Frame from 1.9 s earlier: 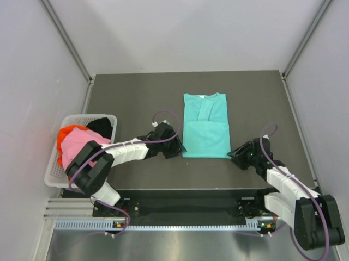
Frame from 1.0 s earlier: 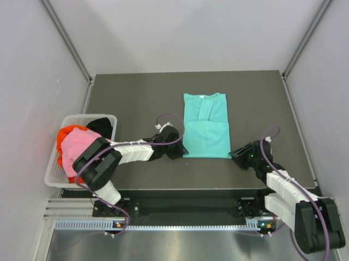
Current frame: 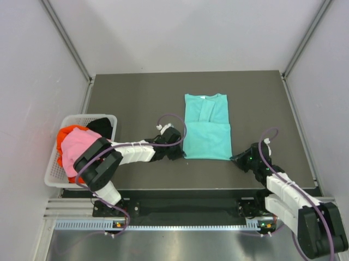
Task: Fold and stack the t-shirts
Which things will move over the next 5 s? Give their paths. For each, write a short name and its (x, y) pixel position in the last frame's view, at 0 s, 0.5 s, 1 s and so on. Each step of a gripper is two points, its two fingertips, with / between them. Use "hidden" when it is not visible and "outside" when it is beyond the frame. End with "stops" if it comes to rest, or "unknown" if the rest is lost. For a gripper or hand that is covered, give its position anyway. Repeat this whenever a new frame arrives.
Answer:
turquoise t-shirt: (207, 127) (209, 133) (209, 133) (208, 131) (207, 126) (205, 120) stops
robot's left gripper: (185, 155)/(185, 155) (188, 156)/(188, 156) (189, 158)/(189, 158) (186, 132)/(186, 132) (187, 110)/(187, 110) (189, 101)/(189, 101) (186, 100)/(187, 99) (176, 106)/(181, 104) (182, 122)/(188, 120) (189, 125)/(189, 124) (184, 125)/(187, 124)
robot's right gripper: (232, 158)/(232, 158) (239, 158)/(239, 158) (243, 156)/(243, 156) (237, 133)/(237, 133) (230, 112)/(230, 112) (225, 106)/(225, 106) (222, 102)/(223, 103) (224, 104)/(231, 107) (222, 125)/(229, 127) (226, 135)/(227, 135) (227, 130)/(230, 131)

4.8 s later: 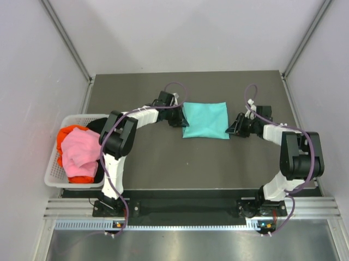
robot's left gripper: (186, 126)/(188, 125) (184, 124)/(185, 124) (182, 125)/(183, 125) (185, 104)/(188, 103) (186, 106)/(188, 105) (186, 103)/(188, 102) (183, 101)/(187, 100) (179, 112)/(185, 111) (182, 123)/(187, 121) (187, 122)/(189, 122) (188, 119)/(188, 119)
robot's right gripper: (226, 131)/(230, 133) (227, 131)/(231, 132) (227, 133)/(230, 134) (226, 112)/(234, 115) (222, 110)/(229, 113) (225, 108)/(227, 109) (224, 104)/(228, 108) (226, 111)/(231, 115) (227, 122)/(233, 126) (227, 120)/(234, 124) (225, 123)/(233, 127)

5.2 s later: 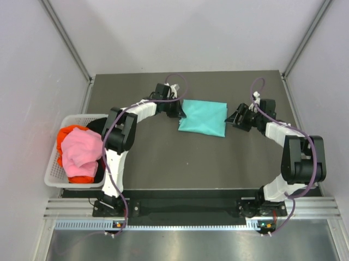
turquoise t-shirt: (203, 117) (179, 104) (154, 95) (135, 92) (124, 90) (117, 90) (112, 89) (108, 88) stops
robot's left gripper: (185, 116)/(185, 116) (164, 99)/(164, 99) (137, 93)/(137, 93) (116, 94)/(116, 94) (110, 94)/(110, 94) (99, 94)/(99, 94) (92, 92)/(92, 92) (86, 89)/(93, 87) (107, 78)/(107, 78) (113, 93)/(113, 93) (110, 92)/(110, 92)
robot's right gripper: (225, 121)/(233, 125) (225, 119)/(232, 123) (219, 120)/(225, 124) (217, 120)/(223, 124) (216, 121)/(222, 125) (216, 120)/(222, 124) (216, 120)/(222, 124) (216, 120)/(222, 125) (216, 117)/(222, 121) (216, 117)/(222, 121) (217, 112)/(224, 117)

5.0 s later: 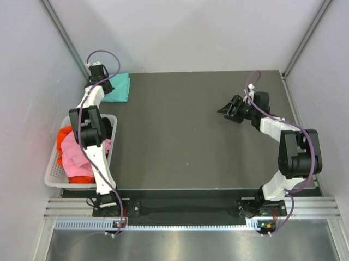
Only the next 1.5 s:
robot's left gripper: (109, 91)/(109, 91) (109, 98)/(109, 98) (106, 85)/(106, 85) (130, 115)/(144, 112)
robot's right gripper: (217, 112)/(224, 116) (217, 112)/(224, 116) (219, 111)/(227, 115) (223, 121)/(238, 126)

